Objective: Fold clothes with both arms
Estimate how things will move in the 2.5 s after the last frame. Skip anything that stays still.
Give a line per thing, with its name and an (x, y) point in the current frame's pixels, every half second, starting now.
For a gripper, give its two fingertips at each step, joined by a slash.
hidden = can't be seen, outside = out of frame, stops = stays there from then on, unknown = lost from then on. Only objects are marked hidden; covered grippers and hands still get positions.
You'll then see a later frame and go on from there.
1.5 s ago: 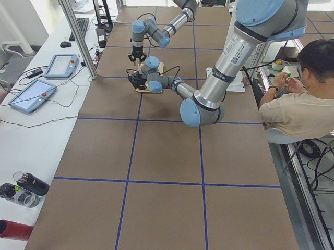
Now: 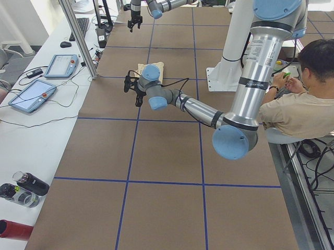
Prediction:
robot's left gripper: (137, 104)/(138, 92) (135, 134)/(143, 121) (135, 160)/(146, 145) (140, 166)/(150, 151) (140, 167)/(150, 151) (139, 164)/(149, 149)
robot's right gripper: (132, 32)/(139, 28) (146, 12)/(148, 8) (155, 6)/(156, 1) stops

